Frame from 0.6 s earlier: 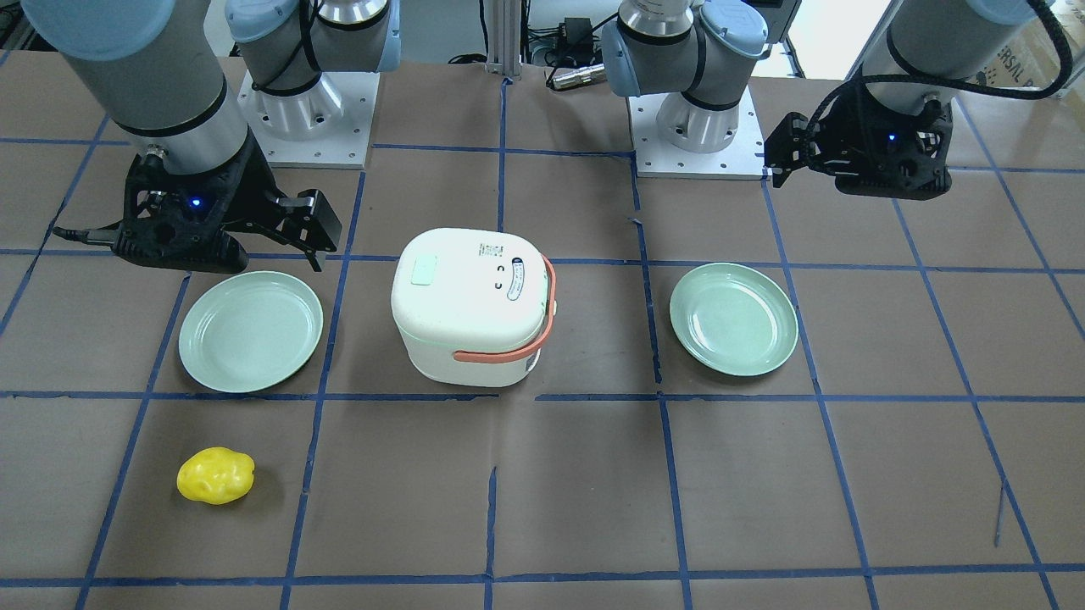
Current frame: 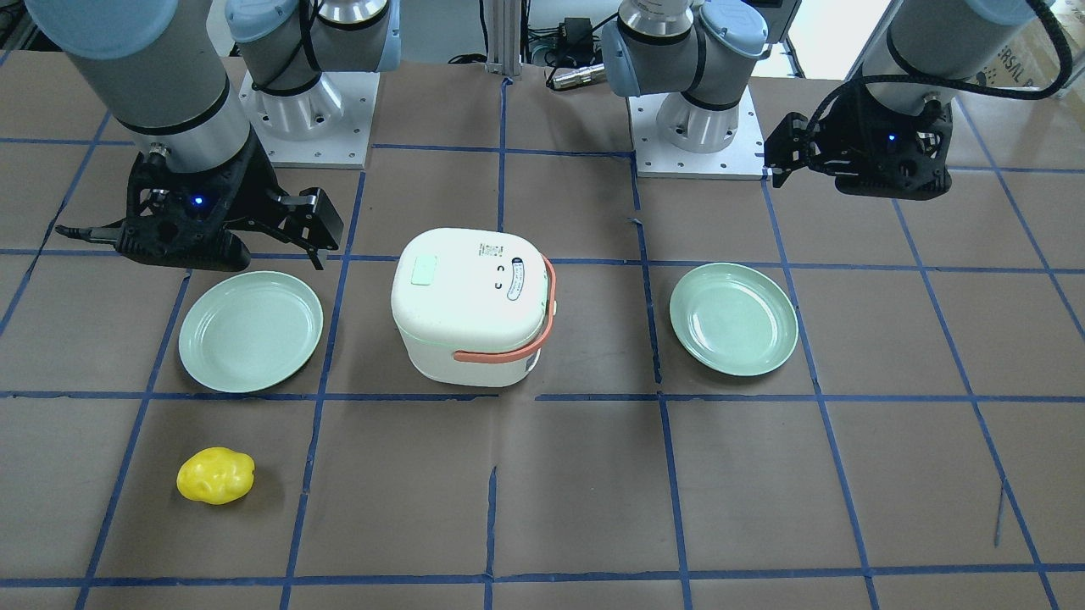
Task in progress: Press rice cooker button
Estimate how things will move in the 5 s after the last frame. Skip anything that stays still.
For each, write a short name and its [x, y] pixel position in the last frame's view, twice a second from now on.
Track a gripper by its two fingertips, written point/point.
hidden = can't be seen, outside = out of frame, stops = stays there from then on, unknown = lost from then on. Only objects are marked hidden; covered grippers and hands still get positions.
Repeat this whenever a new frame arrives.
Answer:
robot's right gripper: [317, 263]/[231, 255] [322, 258]/[235, 249] [399, 249]/[318, 237] [434, 265]/[394, 261] [421, 269]/[418, 269] [422, 272]/[419, 272] [423, 274]/[420, 274] [423, 274]/[420, 274] [423, 274]/[419, 273] [422, 276]/[418, 276] [420, 270]/[403, 267]

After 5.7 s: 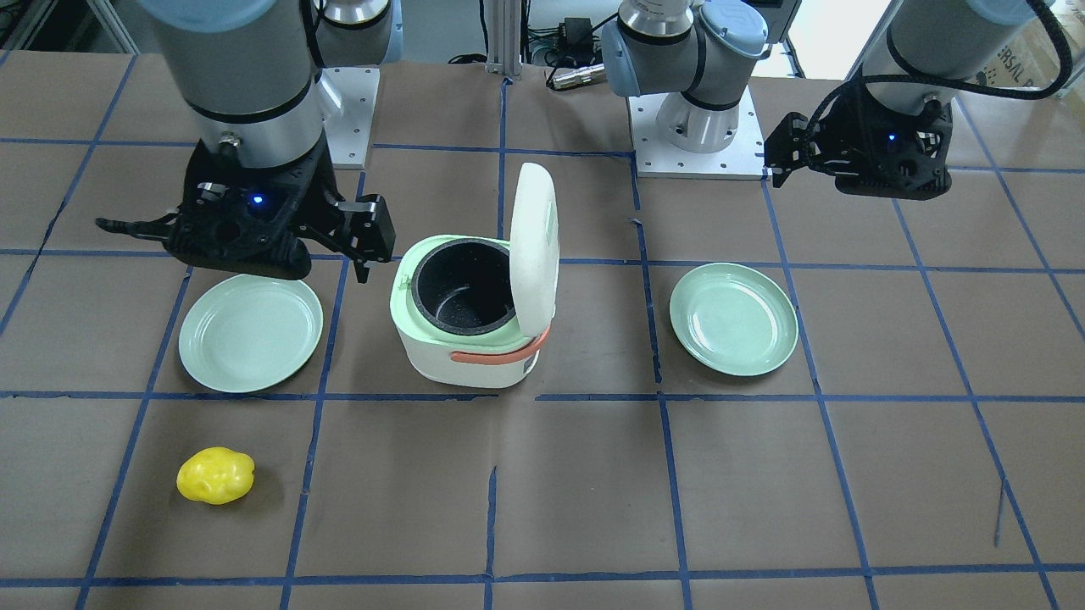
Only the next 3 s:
robot's right gripper: [361, 275]/[270, 261] [323, 284]/[228, 274] [318, 281]/[226, 282] [318, 281]/[227, 283] [326, 283]/[235, 287] stops

